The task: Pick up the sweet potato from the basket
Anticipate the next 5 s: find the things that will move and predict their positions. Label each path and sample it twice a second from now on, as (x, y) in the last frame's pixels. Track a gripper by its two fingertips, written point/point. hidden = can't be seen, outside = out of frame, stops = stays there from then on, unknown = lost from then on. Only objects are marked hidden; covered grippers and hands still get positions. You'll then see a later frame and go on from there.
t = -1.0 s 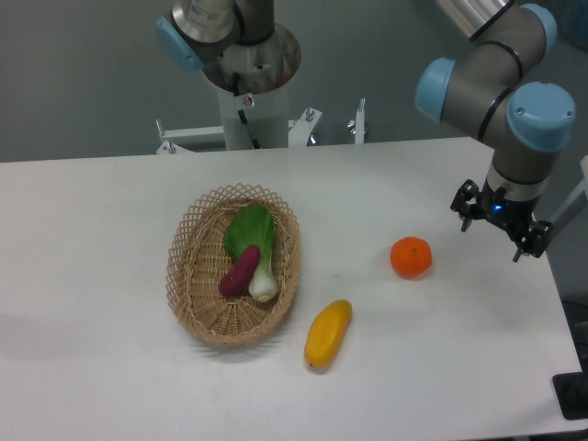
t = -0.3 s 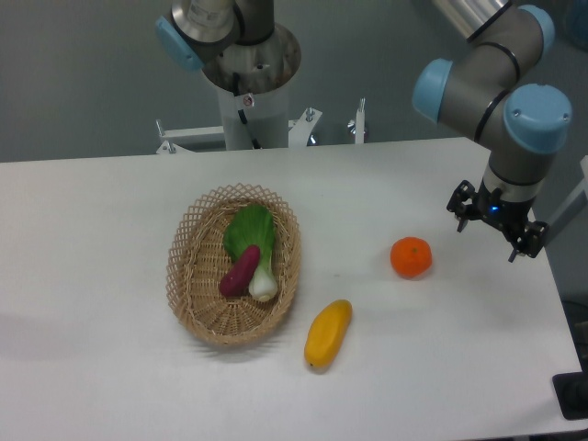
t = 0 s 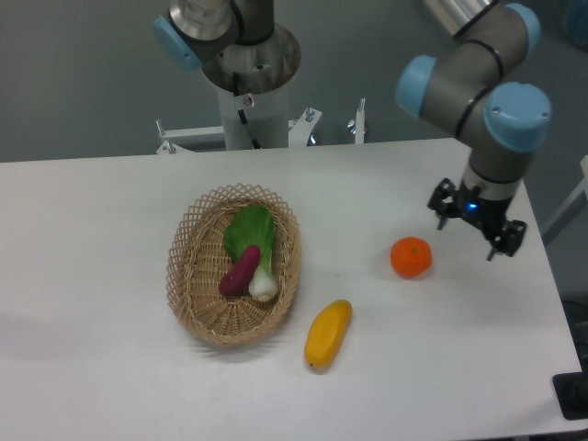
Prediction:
purple sweet potato: (240, 271) (240, 271) (240, 271) (240, 271) (240, 271) (240, 271) (241, 276) (278, 281) (339, 278) (404, 274) (442, 270)
gripper: (498, 255)/(451, 227) (414, 259)/(370, 231) (339, 267)/(297, 238) (279, 274)/(240, 244) (264, 269)/(231, 241) (253, 260)/(245, 254) (251, 259)/(251, 258) (278, 264)/(278, 264) (352, 261)/(351, 260) (418, 258)/(417, 257) (459, 253)/(458, 253)

